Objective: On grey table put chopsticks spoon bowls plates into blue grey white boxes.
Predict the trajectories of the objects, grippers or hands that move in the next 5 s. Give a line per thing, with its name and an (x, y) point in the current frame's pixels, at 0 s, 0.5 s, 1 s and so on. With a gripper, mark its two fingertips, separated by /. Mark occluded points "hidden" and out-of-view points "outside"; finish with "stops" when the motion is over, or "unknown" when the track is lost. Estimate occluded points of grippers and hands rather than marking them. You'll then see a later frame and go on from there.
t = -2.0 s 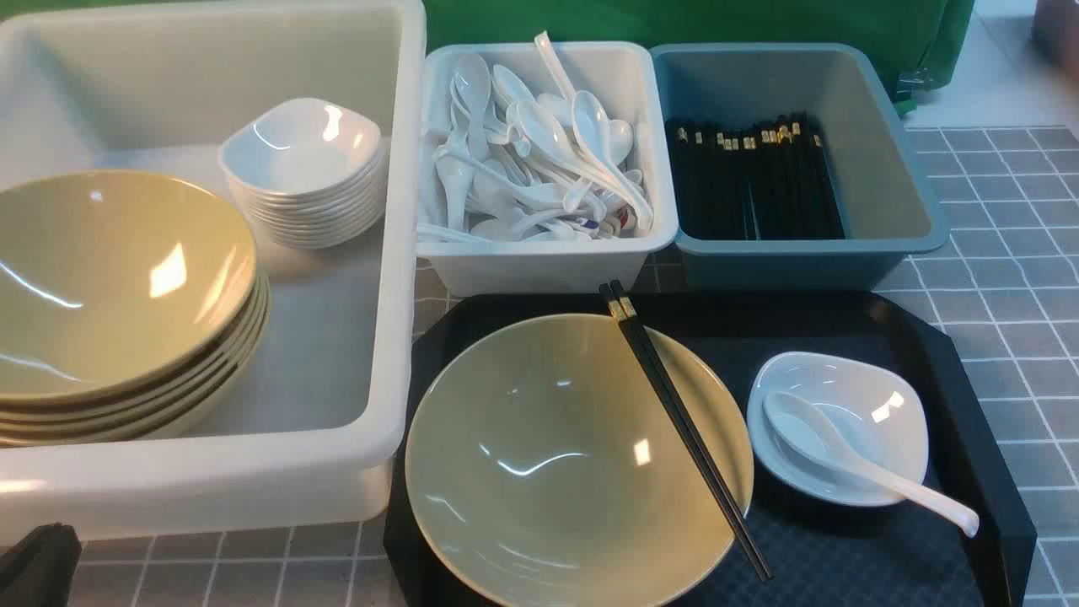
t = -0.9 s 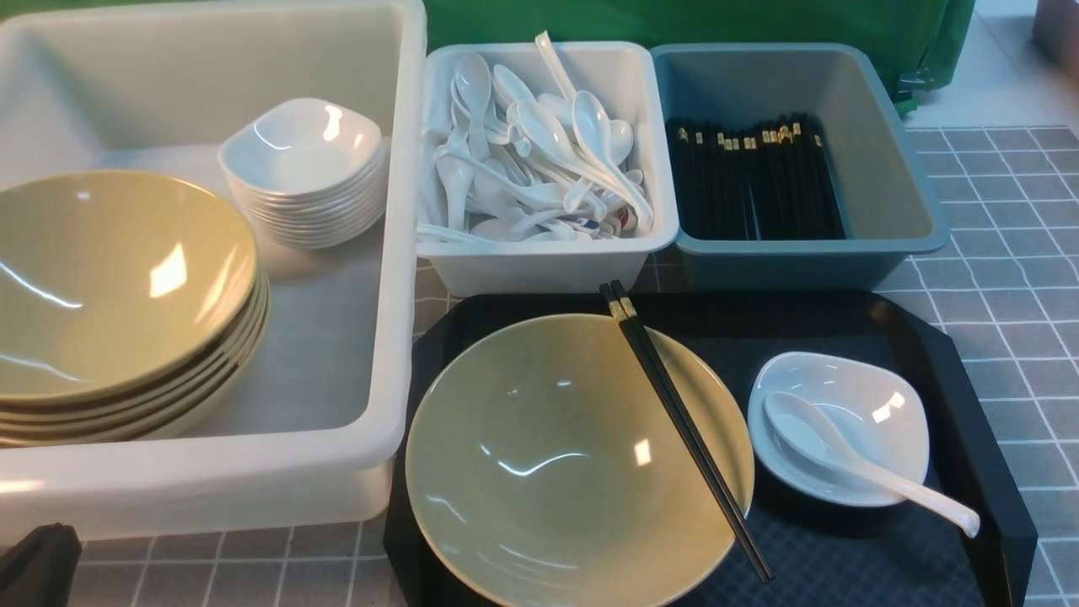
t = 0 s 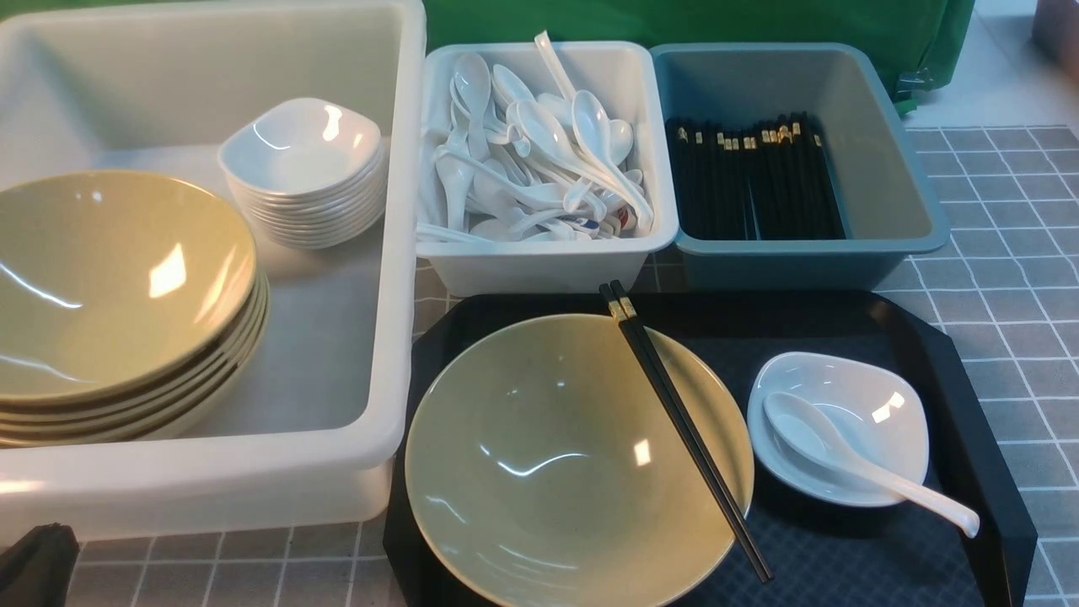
black chopsticks with gold bands: (688, 432) (688, 432) (688, 432) (688, 432) (688, 432) (688, 432) (686, 416) (683, 390) (686, 332) (756, 132) (797, 104)
robot's left gripper: (57, 544)/(58, 544) (87, 490)/(87, 490) (39, 432)/(39, 432) (63, 379)/(63, 379) (368, 409)/(368, 410) (369, 388)/(369, 388) (357, 391)/(358, 392) (355, 390)/(356, 390) (383, 341)/(383, 341) (555, 185)/(555, 186) (578, 66)/(578, 67)
robot's right gripper: outside outside outside outside (959, 412)/(964, 409) (708, 395)/(738, 368) (638, 422)/(689, 379) (645, 418)/(665, 400) (643, 328)/(659, 314) (739, 60)/(759, 53) (766, 80)/(783, 80)

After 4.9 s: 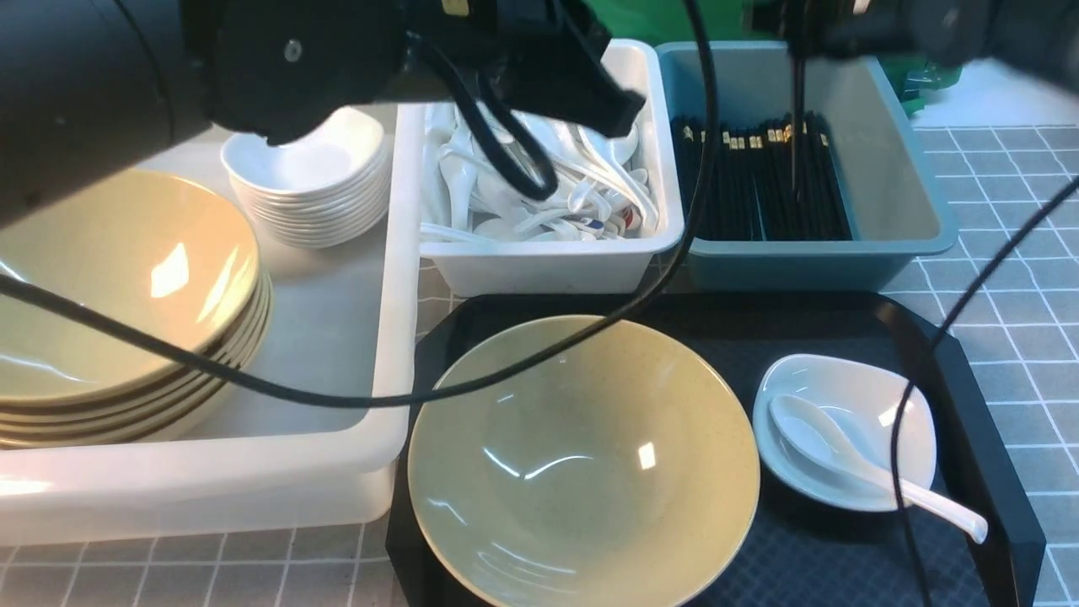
black chopsticks with gold bands: (797, 88) (793, 169) (790, 185) stops
white soup spoon: (868, 464) (870, 465) (864, 462) (861, 460) (830, 406) (751, 271) (673, 135) (617, 72) (594, 118) (577, 155) (577, 155)
robot's left gripper: (592, 42)/(592, 43) (554, 96)/(555, 96) (479, 203)/(480, 203) (544, 312)/(544, 313) (549, 318)/(550, 318) (423, 261)/(423, 261) (223, 156)/(224, 156) (296, 196)/(296, 196) (445, 183)/(448, 186) (475, 261)/(520, 301) (525, 308)/(556, 356)
robot's right gripper: (775, 31)/(793, 32) (783, 120)/(842, 114) (855, 196)/(921, 165) (870, 467)/(926, 426) (838, 481)/(879, 450) (840, 396)/(861, 382) (688, 77)/(711, 70) (557, 77)/(600, 67) (599, 71)/(633, 58) (803, 220)/(807, 217) (947, 340)/(950, 337)

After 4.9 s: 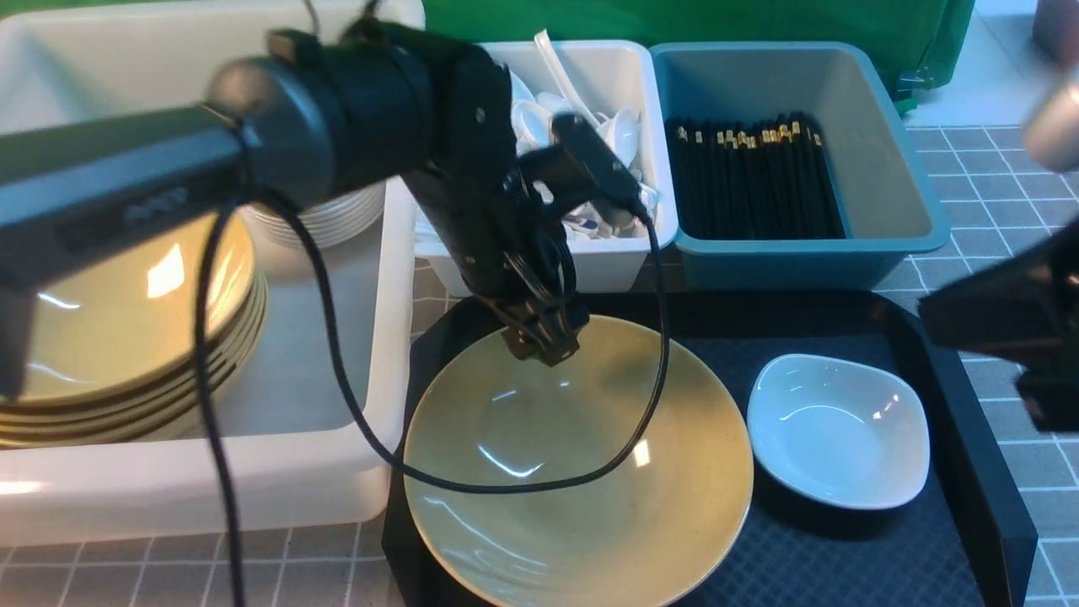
large beige bowl: (578, 464) (619, 460) (371, 164) (67, 214) (81, 260) (84, 270) stops
small white dish: (838, 432) (838, 432) (838, 432) (838, 432) (838, 432) (838, 432) (838, 432) (838, 432) (806, 396) (723, 342) (562, 260)
robot's left gripper: (526, 294)/(558, 344) (530, 353)/(537, 360) (208, 65)/(211, 65) outside outside outside/(87, 98) (591, 315)/(659, 355) (755, 349)/(816, 387) (787, 380)/(809, 394) (626, 125)/(628, 126) outside
robot's right gripper: (926, 320)/(930, 316) (956, 411)/(960, 408) (810, 238)/(814, 234) (575, 336)/(578, 328) (601, 319)/(604, 310) (657, 284)/(661, 276) (1026, 262)/(1033, 256) outside outside (956, 347)/(961, 342) (595, 244)/(600, 237)

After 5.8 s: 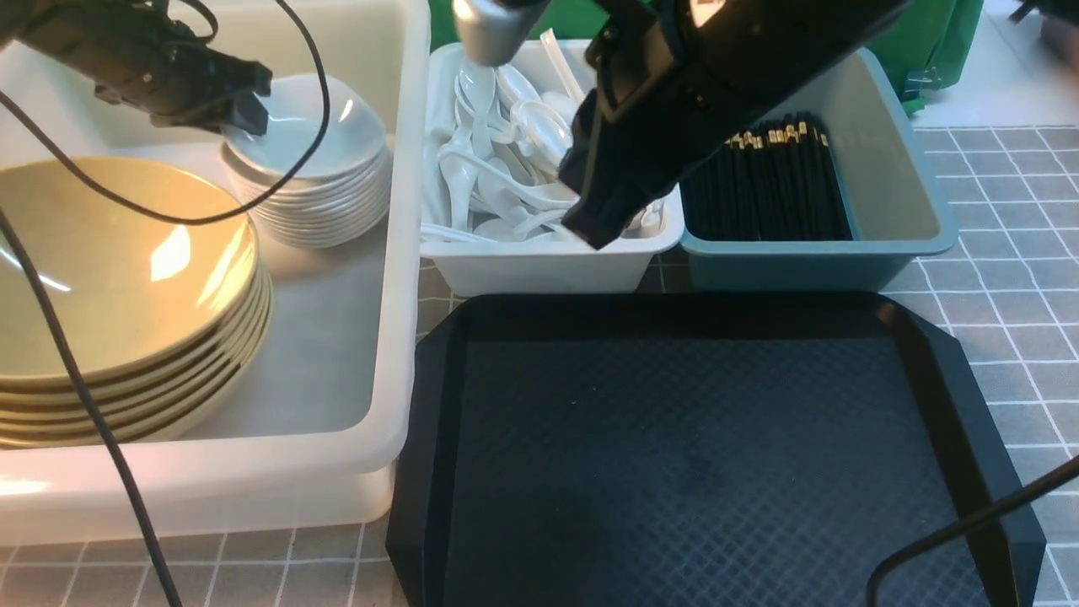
robot's left gripper: (245, 119)/(267, 118) (126, 13)/(198, 19) (33, 36)/(33, 37) outside outside outside stops
robot's right gripper: (575, 186)/(579, 180) (617, 200)/(620, 193) (734, 148)/(739, 141) (942, 106)/(949, 96) outside (1066, 252)/(1073, 242) (1051, 268)/(1056, 259) outside outside outside outside

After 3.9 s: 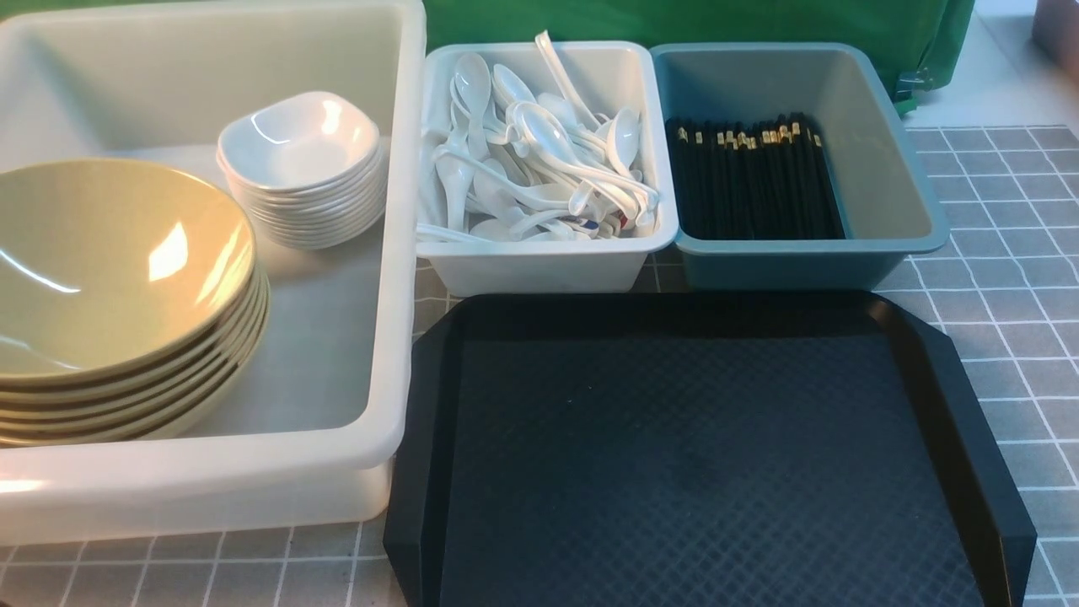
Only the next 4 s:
robot's left gripper: outside outside outside outside outside (52, 528)/(52, 528) (59, 543)/(59, 543) stops

